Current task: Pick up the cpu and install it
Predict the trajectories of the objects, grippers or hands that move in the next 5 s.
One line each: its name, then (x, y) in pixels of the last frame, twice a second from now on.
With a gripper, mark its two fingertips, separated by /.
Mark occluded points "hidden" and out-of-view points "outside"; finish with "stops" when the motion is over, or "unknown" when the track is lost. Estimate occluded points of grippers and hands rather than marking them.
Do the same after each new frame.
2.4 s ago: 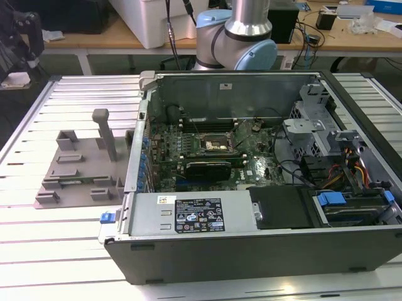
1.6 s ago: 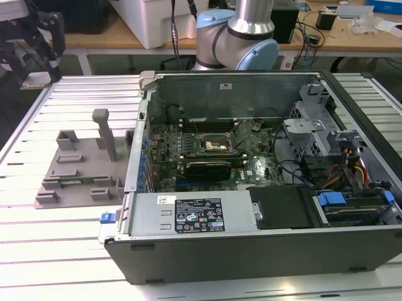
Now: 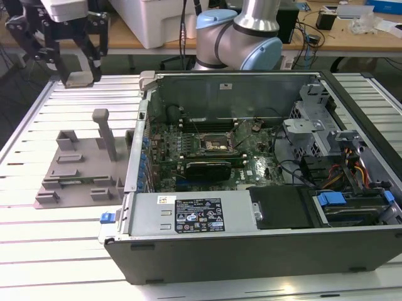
square silver CPU: (80, 79) (94, 79) (108, 79) (124, 78) (140, 78) (150, 79) (160, 79) (170, 79) (181, 80) (191, 80) (199, 82)
gripper: (91, 79)/(64, 81) (110, 79)/(83, 81) (126, 79)/(99, 80) (139, 79)/(113, 80) (155, 79)/(129, 80) (164, 79)/(139, 80) (176, 79)/(150, 81) (186, 80)/(161, 81) (196, 80)/(171, 81) (204, 80)/(179, 82) (215, 81)/(190, 82)

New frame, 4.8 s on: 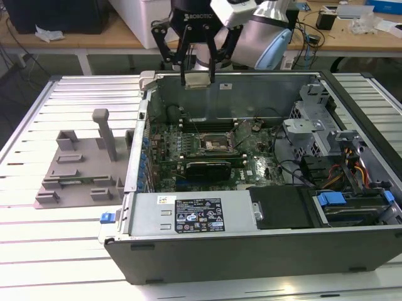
square silver CPU: (197, 80) (203, 84) (208, 88) (213, 92) (219, 97) (218, 106) (218, 115) (217, 124) (217, 129) stops
gripper: (209, 81)/(185, 82) (225, 81)/(201, 83) (230, 86)/(207, 88) (229, 91)/(207, 93) (229, 98)/(206, 99) (227, 109)/(206, 110) (226, 119)/(206, 121) (225, 129)/(205, 130) stops

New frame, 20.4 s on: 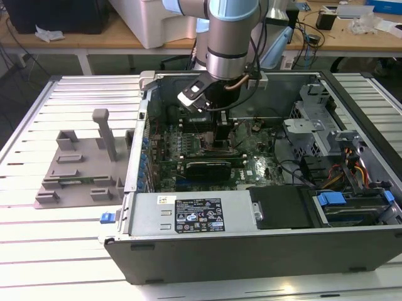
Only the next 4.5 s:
gripper: (217, 145)/(214, 133) (217, 146)/(215, 134) (218, 148)/(215, 136) (218, 149)/(216, 137) (218, 150)/(215, 138) (218, 150)/(215, 138) (218, 151)/(215, 137) (218, 147)/(216, 133) (216, 137)/(216, 136) (217, 130)/(217, 130)

